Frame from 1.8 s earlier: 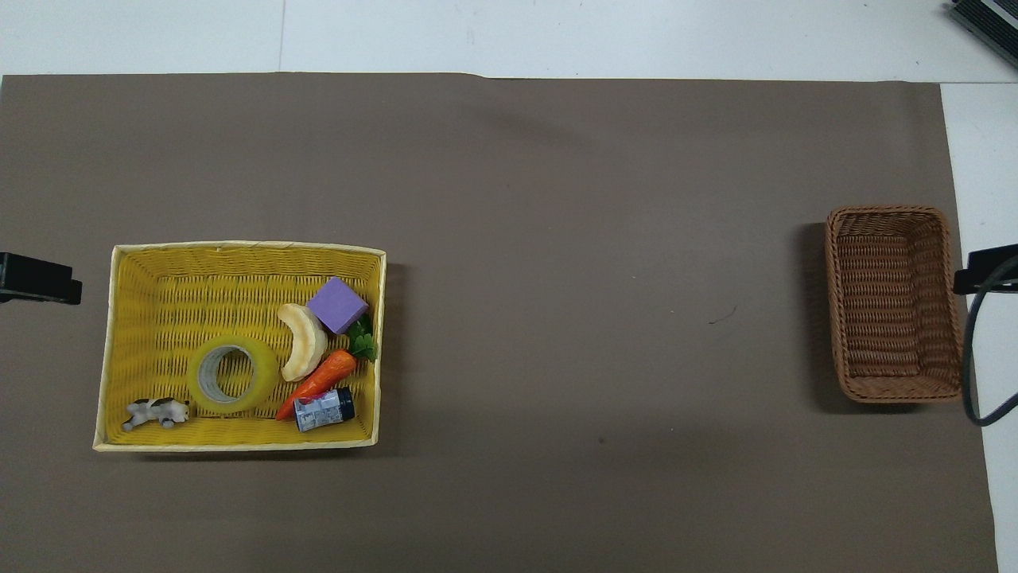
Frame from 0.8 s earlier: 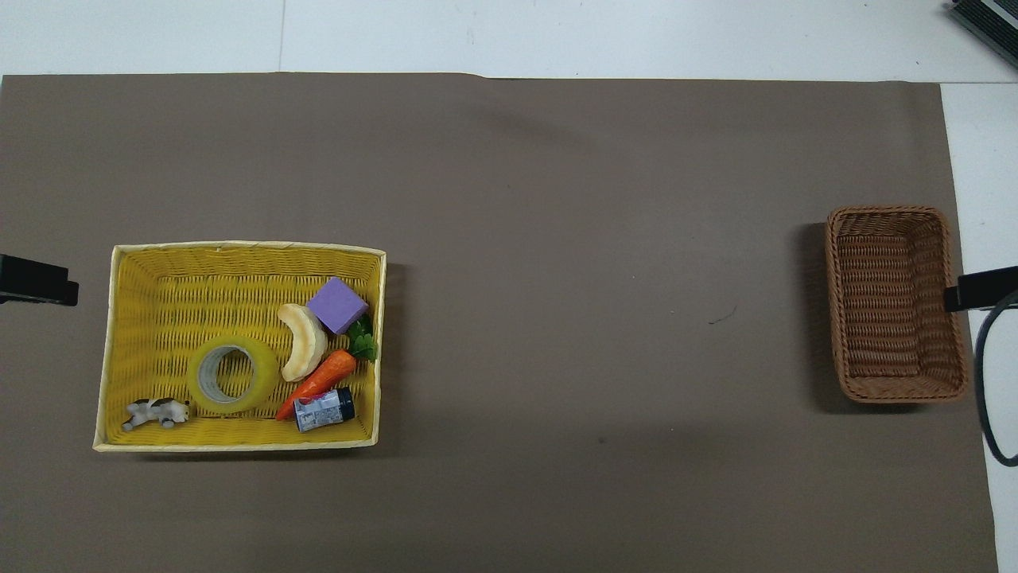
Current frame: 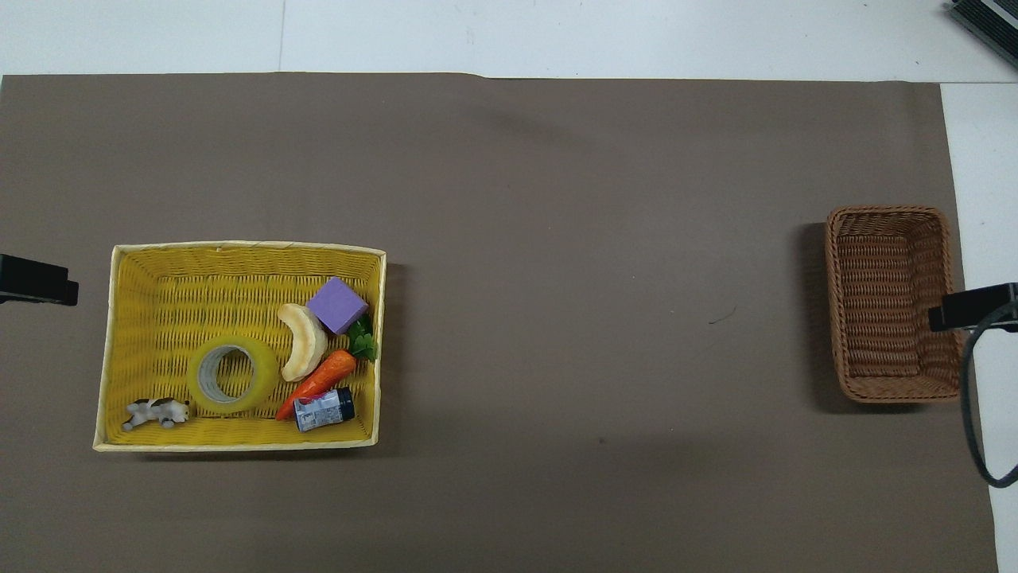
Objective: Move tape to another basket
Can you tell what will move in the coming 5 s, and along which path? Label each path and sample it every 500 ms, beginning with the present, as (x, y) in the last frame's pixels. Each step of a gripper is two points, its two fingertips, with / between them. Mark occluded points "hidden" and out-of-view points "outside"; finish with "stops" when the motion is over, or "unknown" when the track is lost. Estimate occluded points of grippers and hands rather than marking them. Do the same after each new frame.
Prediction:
left gripper: (78, 290)/(78, 296) (78, 290)/(78, 296) (78, 290)/(78, 296) (78, 290)/(78, 296) (78, 290)/(78, 296) (89, 287)/(89, 294) (122, 289)/(122, 295) (160, 293)/(160, 299) (193, 306)/(193, 313) (226, 340)/(224, 347) (233, 348)/(232, 356)
right gripper: (929, 317)/(929, 323) (932, 317)/(932, 323) (952, 299)/(952, 306) (951, 286)/(951, 291) stops

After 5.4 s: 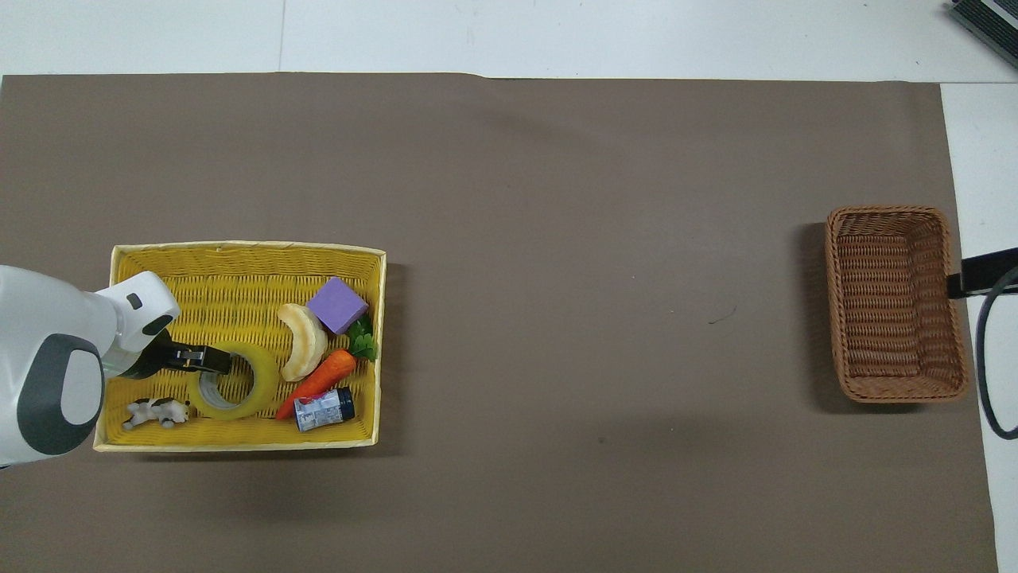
yellow tape roll: (232, 379) (229, 372) (203, 341) (227, 323) (311, 326) (452, 331) (531, 334) (542, 337) (609, 336) (642, 341) (720, 316)
left gripper: (229, 361)/(227, 369) (215, 363)/(214, 375) (179, 330)/(184, 345) (200, 308)/(207, 330) (283, 307)/(289, 334) (429, 315)/(429, 341) (501, 317)/(507, 344) (511, 319)/(517, 347) (575, 324)/(583, 348) (582, 312)/(587, 327) (423, 289)/(427, 299)
right gripper: (948, 285)/(948, 290) (948, 285)/(948, 290) (930, 286)/(935, 292) (828, 281)/(860, 297) (680, 273)/(744, 306) (588, 283)/(645, 323) (571, 328)/(627, 349) (571, 329)/(621, 346) (606, 327)/(618, 337) (618, 329)/(623, 339) (699, 302)/(699, 313)

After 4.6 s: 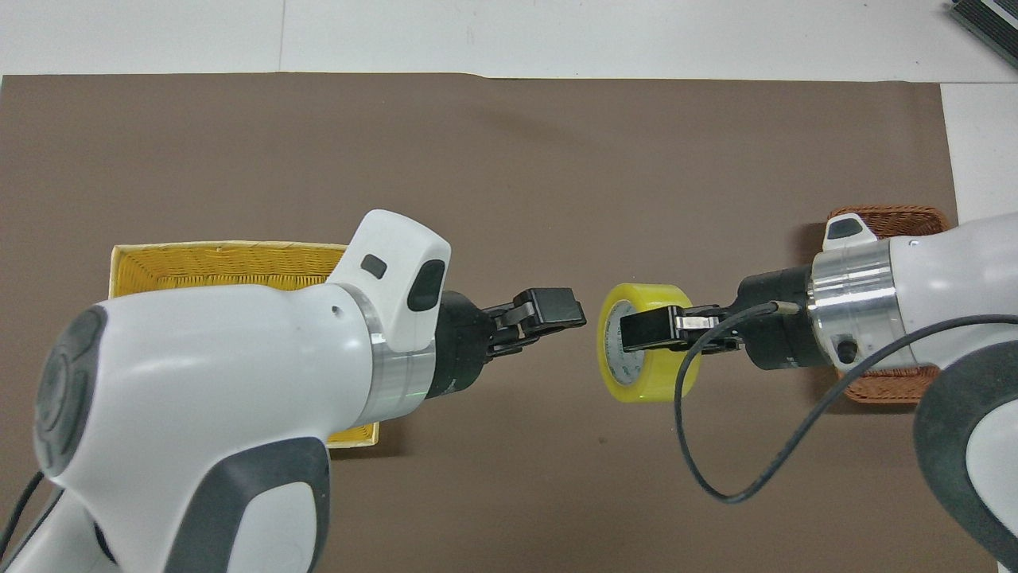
yellow tape roll: (649, 342) (749, 306) (929, 299) (932, 274) (926, 260) (905, 267) (890, 279) (882, 291) stops
left gripper: (581, 307)/(585, 320) (359, 282)/(364, 291) (199, 286)/(200, 293) (127, 279)/(128, 286) (84, 275)/(84, 282) (83, 275)/(83, 282) (77, 278)/(77, 284) (74, 279)/(74, 286) (69, 278)/(69, 284) stops
right gripper: (620, 329)/(625, 341) (730, 291)/(728, 302) (913, 288)/(910, 294) (911, 272)/(914, 279) (907, 263)/(914, 271) (893, 271)/(901, 279) (880, 281)/(888, 289) (866, 298)/(886, 286) (831, 291)/(862, 275) (804, 249)/(826, 257) (864, 250)/(872, 258)

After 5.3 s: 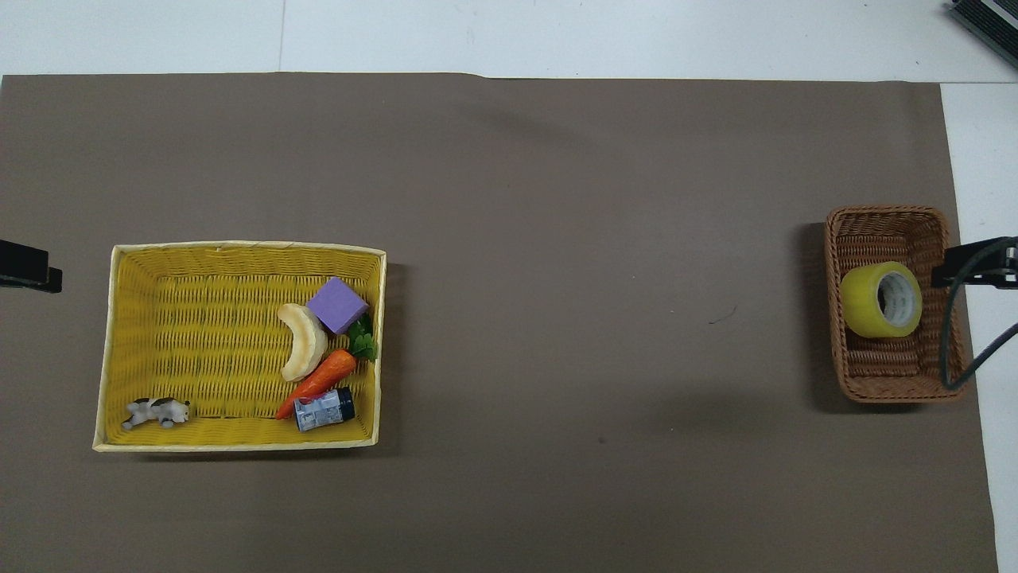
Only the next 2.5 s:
right gripper: (932, 275)/(937, 280) (977, 282)/(979, 286) (1016, 283)/(1016, 287) (980, 299)/(980, 304) (965, 300)/(965, 305) (950, 304)/(950, 310)

